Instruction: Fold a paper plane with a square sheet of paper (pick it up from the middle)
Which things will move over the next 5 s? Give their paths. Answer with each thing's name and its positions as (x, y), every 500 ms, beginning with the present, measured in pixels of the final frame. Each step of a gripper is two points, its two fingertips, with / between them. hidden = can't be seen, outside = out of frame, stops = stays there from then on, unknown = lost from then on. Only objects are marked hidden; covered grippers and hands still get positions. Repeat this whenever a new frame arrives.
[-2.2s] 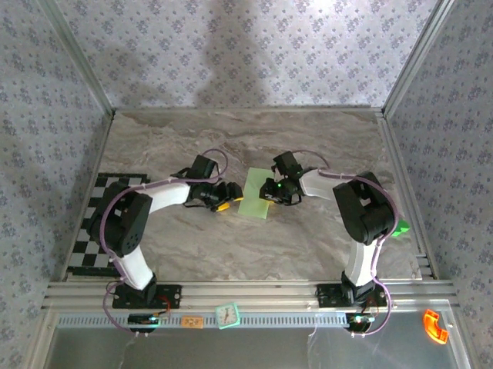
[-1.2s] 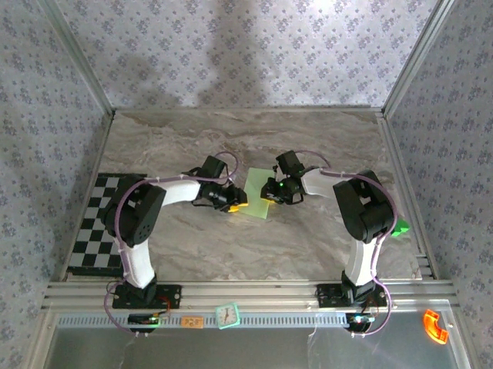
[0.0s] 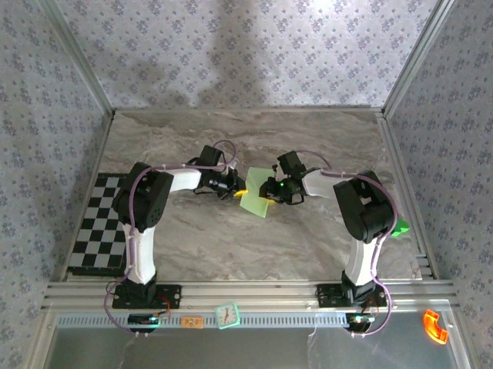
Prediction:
light green paper sheet: (257, 191) (252, 190) (251, 188) (250, 186) (250, 186) (248, 187) (245, 191) (243, 196) stops
robot's left gripper: (247, 191)/(247, 191) (241, 190)/(241, 190) (240, 187)/(241, 187) (241, 187)/(241, 187) (240, 188)/(241, 188) (240, 189)/(241, 188) (228, 182)/(233, 175) (241, 186)/(245, 182) (242, 188)/(244, 186) stops
robot's right gripper: (261, 196)/(266, 198) (255, 182)/(274, 180) (239, 203)/(254, 187) (245, 209)/(255, 196) (246, 201)/(252, 193) (245, 200)/(246, 198) (242, 205)/(242, 205) (241, 212)/(241, 212) (248, 206)/(248, 206) stops

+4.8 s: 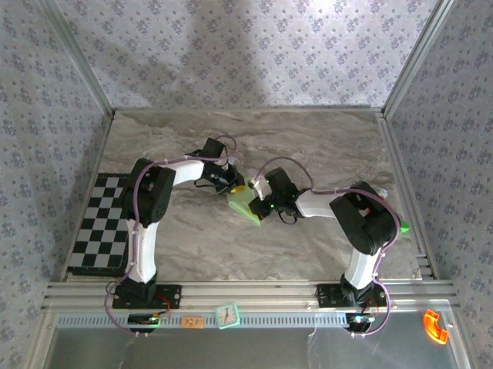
robot's left gripper: (242, 189)/(245, 187) (242, 189)/(245, 187) (234, 183)/(237, 180) (217, 187)/(220, 183) (230, 197)/(231, 196) (236, 197)/(237, 196) stops
robot's right gripper: (250, 206)/(251, 206) (251, 208)/(251, 207) (248, 210)/(248, 209) (246, 205)/(246, 205) (246, 204)/(246, 204) (246, 204)/(246, 204) (245, 204)/(247, 204) (245, 204)/(247, 204) (245, 204)/(247, 203) (247, 197)/(255, 196) (241, 211)/(243, 211)

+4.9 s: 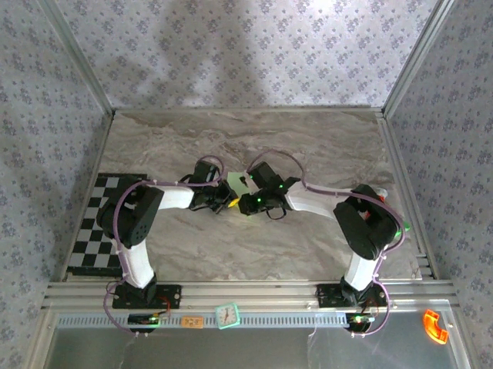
robot's right gripper: (242, 208)/(244, 207) (241, 213)/(242, 213) (243, 213)/(244, 213) (243, 214)/(245, 214) (239, 207)/(241, 206) (241, 210)/(242, 210) (248, 217)/(249, 217) stops

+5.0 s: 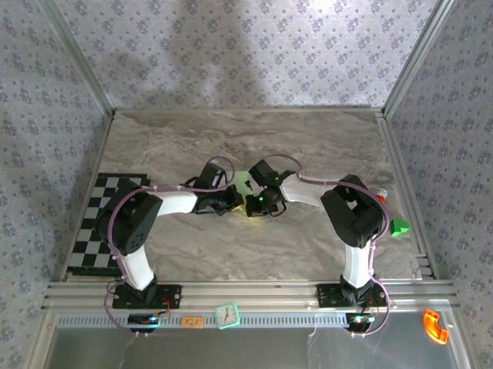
robot's left gripper: (243, 203)/(243, 203) (241, 206)/(241, 206) (235, 199)/(235, 199) (221, 190)/(221, 189) (212, 180)/(214, 178) (219, 189)/(227, 184) (230, 199)/(238, 193) (234, 197)/(240, 191) (238, 191)/(241, 187) (238, 187)/(242, 183) (239, 191)/(242, 188)
robot's right gripper: (250, 215)/(251, 215) (251, 215)/(252, 215) (251, 213)/(252, 213) (250, 211)/(251, 211) (256, 210)/(259, 210) (252, 197)/(259, 198) (256, 201)/(263, 202) stops

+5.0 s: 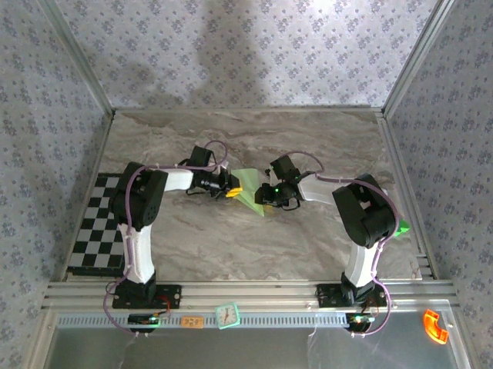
light green paper sheet: (248, 189) (243, 189) (239, 188) (238, 189) (238, 189) (237, 190) (237, 191) (235, 192) stops
robot's left gripper: (239, 191)/(242, 189) (236, 190)/(237, 190) (234, 191)/(235, 190) (234, 192)/(234, 192) (233, 192)/(234, 191) (233, 192)/(234, 191) (234, 191)/(234, 191) (225, 186)/(230, 181) (215, 194)/(224, 185) (226, 197)/(235, 190) (229, 196)/(236, 191)
robot's right gripper: (257, 201)/(264, 202) (261, 189)/(276, 189) (247, 205)/(257, 198) (244, 205)/(254, 197) (245, 206)/(253, 199) (247, 206)/(253, 200) (247, 205)/(251, 202) (244, 207)/(247, 205) stops

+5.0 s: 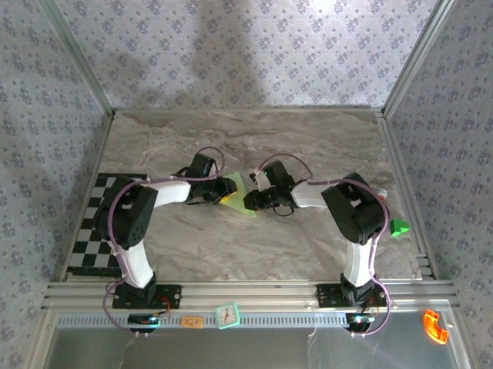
robot's left gripper: (229, 196)/(236, 191) (229, 196)/(237, 191) (229, 196)/(237, 191) (232, 192)/(236, 189) (241, 188)/(242, 187) stops

